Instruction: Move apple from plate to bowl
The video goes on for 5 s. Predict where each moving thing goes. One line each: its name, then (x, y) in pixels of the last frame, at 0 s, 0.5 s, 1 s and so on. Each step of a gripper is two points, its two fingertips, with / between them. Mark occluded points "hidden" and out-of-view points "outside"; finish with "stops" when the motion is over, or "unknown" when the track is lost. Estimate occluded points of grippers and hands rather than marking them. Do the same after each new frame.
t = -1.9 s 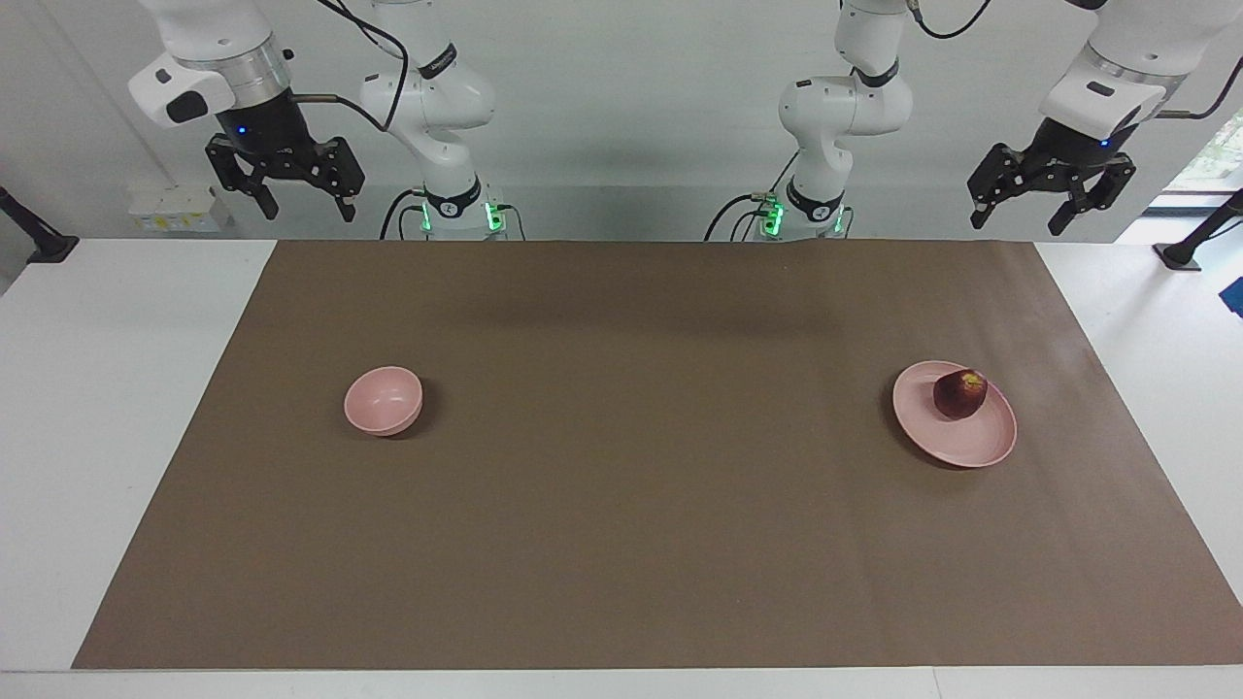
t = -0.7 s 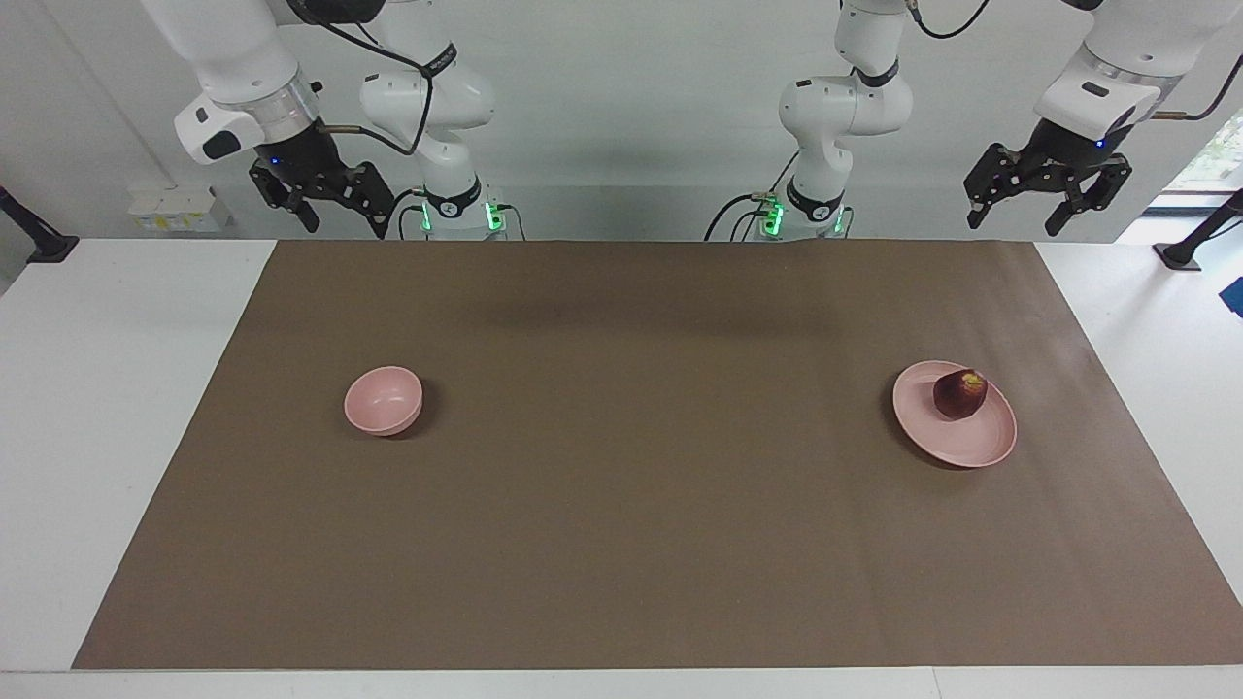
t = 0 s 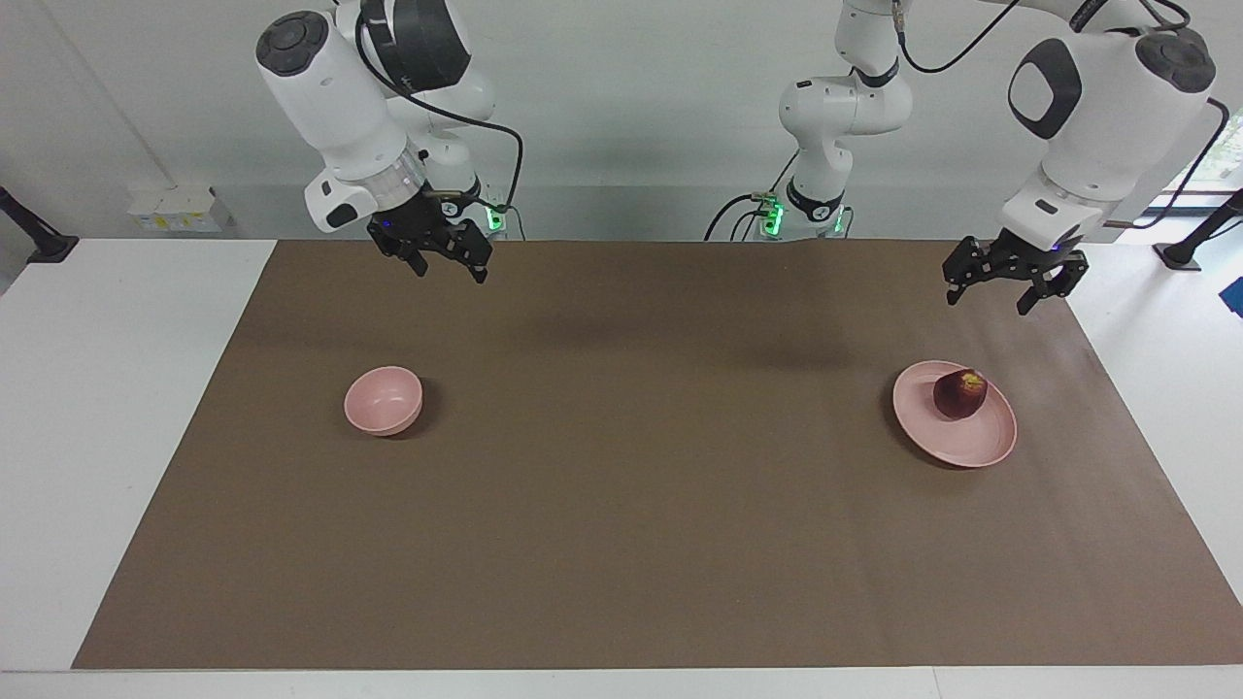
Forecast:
dark red apple: (959, 394) (959, 394) (959, 394) (959, 397) (920, 386) (792, 381) (732, 357) (702, 332) (695, 312) stops
robot's left gripper: (954, 302)/(1020, 310) (974, 365)/(1034, 372) (943, 391)/(997, 398) (951, 398)/(990, 403) (911, 383)/(946, 391) (783, 377)/(812, 390) (721, 349)/(749, 367) (692, 318)/(720, 340) (682, 301)/(710, 324) (682, 300)/(709, 323) (680, 287)/(714, 316)
robot's right gripper: (428, 273)/(483, 279) (529, 304)/(576, 317) (579, 316)/(621, 333) (599, 322)/(636, 342) (630, 325)/(658, 349) (685, 310)/(695, 346) (690, 308)/(699, 347) (687, 302)/(700, 338) stops

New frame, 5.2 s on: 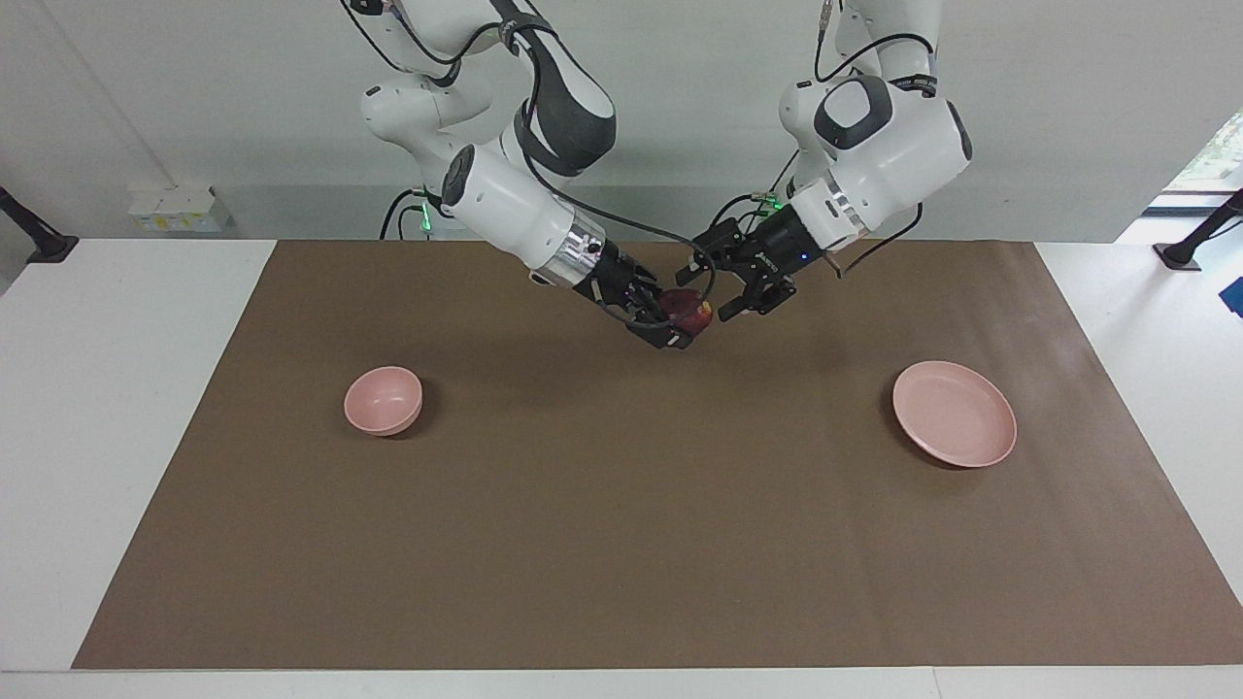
dark red apple: (686, 313) (629, 326) (508, 340) (402, 369) (382, 397) stops
robot's left gripper: (680, 283)/(719, 316) (691, 293)/(737, 323) (748, 309)/(798, 332) (819, 327)/(877, 341) (912, 316)/(980, 325) (919, 245)/(992, 256) (942, 222)/(1016, 231) (949, 217)/(1023, 223) (959, 212)/(1032, 220) stops
robot's right gripper: (677, 311)/(687, 343) (620, 325)/(637, 354) (497, 340)/(528, 361) (380, 368)/(418, 381) (368, 394)/(406, 405) (362, 396)/(399, 406) (359, 397)/(405, 409) (334, 370)/(387, 381) (301, 275)/(363, 285) (343, 245)/(409, 253) (276, 174)/(349, 176)

